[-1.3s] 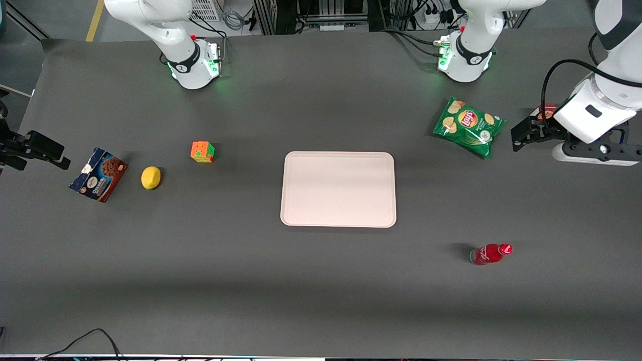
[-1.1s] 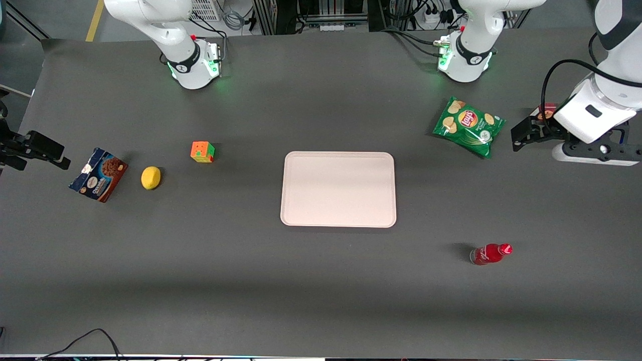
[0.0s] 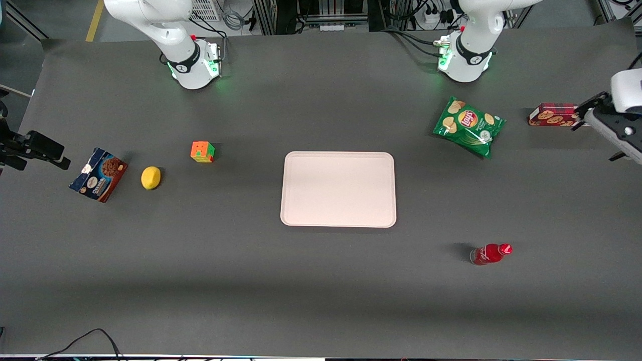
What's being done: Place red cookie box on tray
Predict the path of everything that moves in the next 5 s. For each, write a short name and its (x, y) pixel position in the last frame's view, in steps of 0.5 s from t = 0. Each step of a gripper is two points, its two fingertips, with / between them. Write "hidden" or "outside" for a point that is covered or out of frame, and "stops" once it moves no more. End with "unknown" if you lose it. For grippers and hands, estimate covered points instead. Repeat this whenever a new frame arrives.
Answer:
gripper: (572, 130)/(607, 157) (591, 122)/(607, 152) (589, 107)/(597, 134) (585, 99)/(592, 123) (585, 92)/(592, 113) (580, 95)/(586, 116) (574, 96)/(579, 117) (570, 97)/(575, 117) (567, 108)/(570, 121) (565, 113)/(568, 123) (565, 120)/(567, 128)

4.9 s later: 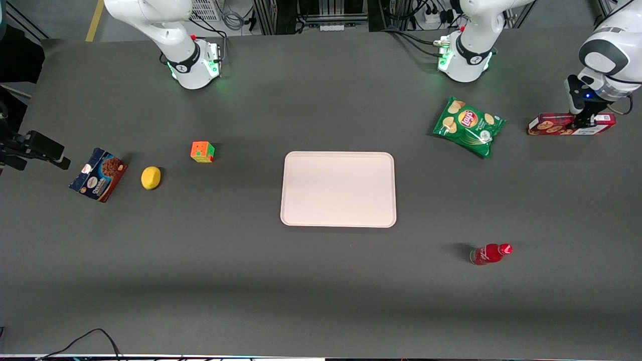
red cookie box: (572, 123) (570, 141) (523, 157) (470, 169) (408, 172) (391, 187) (388, 186) (385, 185) stops
gripper: (565, 119)/(567, 127) (565, 137)/(568, 146) (535, 159)/(540, 169) (465, 159)/(475, 167) (401, 168)/(412, 172) (383, 186)/(394, 188) (378, 185)/(388, 186) (375, 186)/(385, 187) (376, 187)/(386, 187) (372, 187)/(392, 188) (374, 192)/(403, 194)

